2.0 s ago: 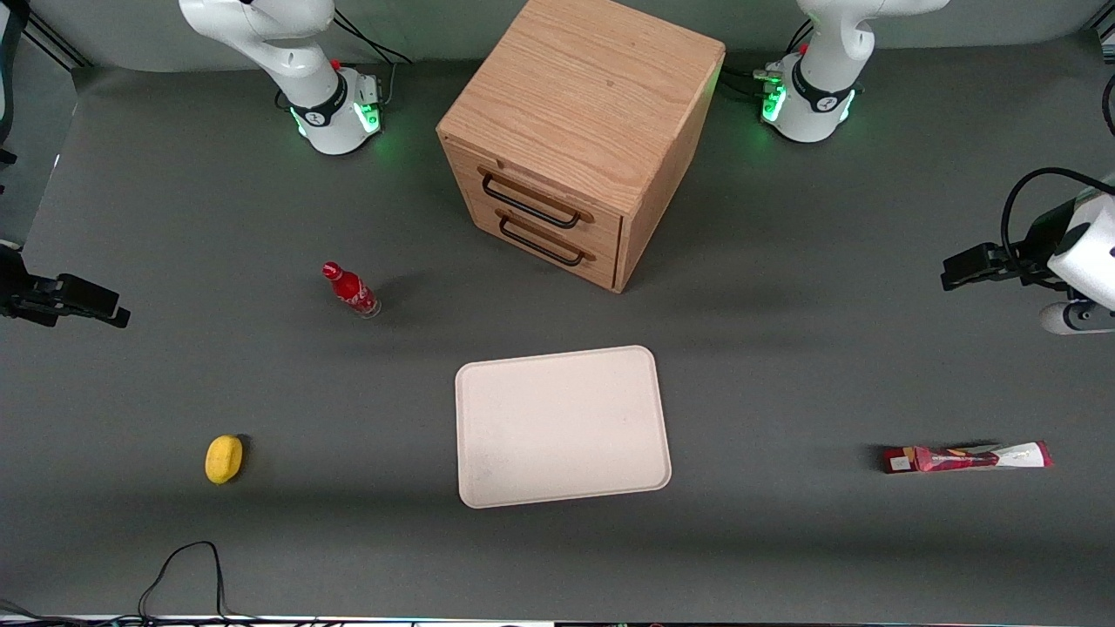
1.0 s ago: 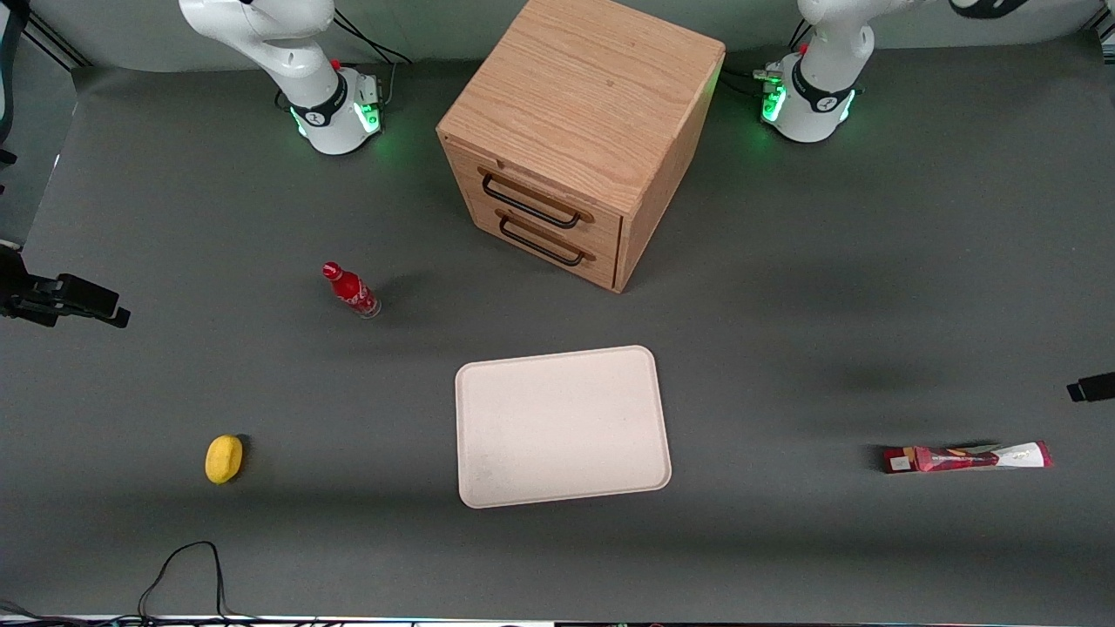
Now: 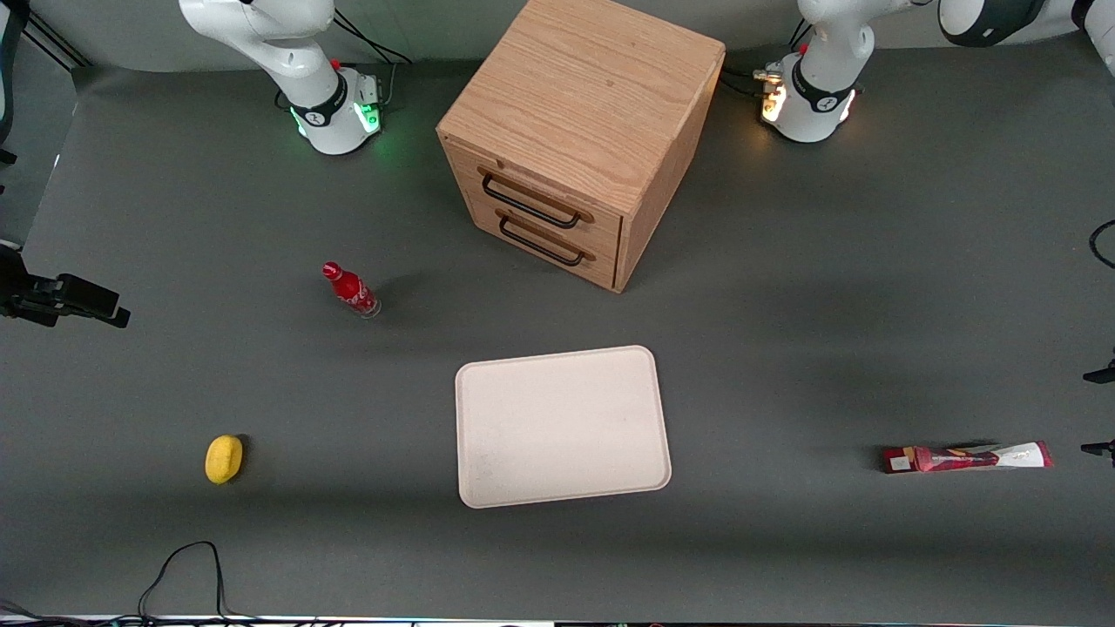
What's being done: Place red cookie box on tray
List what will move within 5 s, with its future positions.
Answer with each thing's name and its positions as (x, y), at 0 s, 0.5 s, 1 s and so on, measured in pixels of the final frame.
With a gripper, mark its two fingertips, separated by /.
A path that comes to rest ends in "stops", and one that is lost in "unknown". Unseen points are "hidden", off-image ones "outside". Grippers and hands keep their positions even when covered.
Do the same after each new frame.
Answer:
red cookie box: (967, 458) (967, 458) (967, 458) (967, 458) (967, 454) (1012, 437) (1076, 415) (1084, 377) (967, 358) (750, 323) (652, 310)
gripper: (1087, 448)/(1091, 383) (1056, 464)/(1043, 400) (1009, 485)/(992, 429) (978, 481)/(965, 430) (971, 465)/(967, 446) (983, 452)/(983, 451) (1098, 431)/(1097, 430) outside (980, 360)/(980, 358) (739, 317)/(740, 316) (650, 292)/(652, 292)

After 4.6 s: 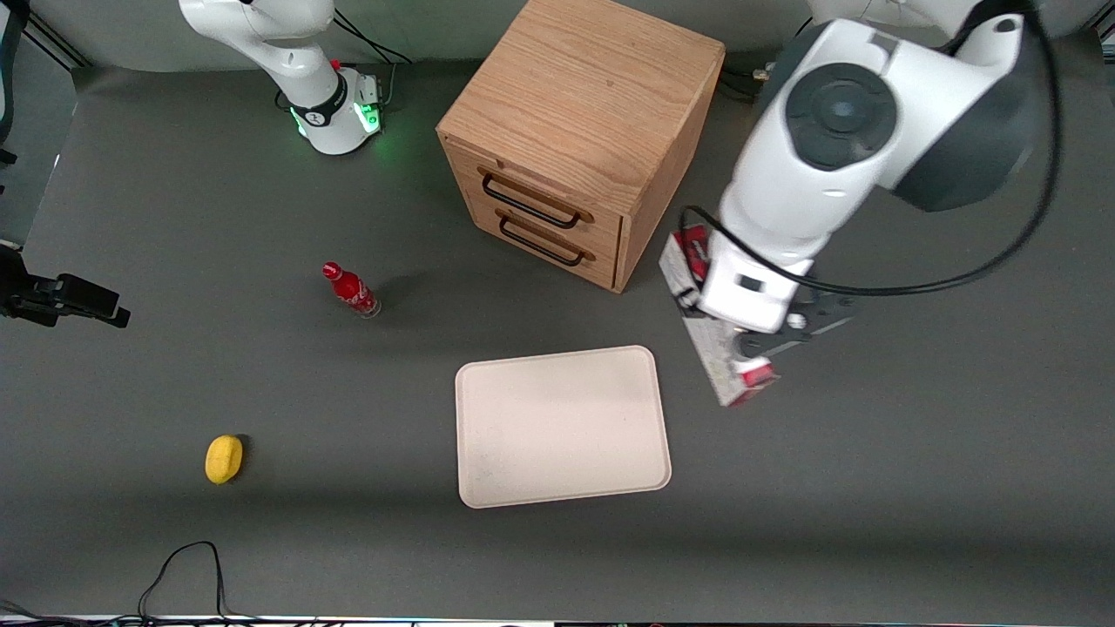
red cookie box: (718, 317) (641, 308) (631, 352) (635, 393) (634, 403) stops
gripper: (717, 313)/(718, 312) (643, 291)/(645, 291) (629, 342)/(630, 342) (637, 394)/(638, 394) (637, 397)/(638, 397) (633, 402)/(634, 401) (625, 404)/(650, 399) (646, 354)/(707, 341) (770, 310)/(844, 298) (899, 306)/(973, 296) (928, 306)/(1000, 296)

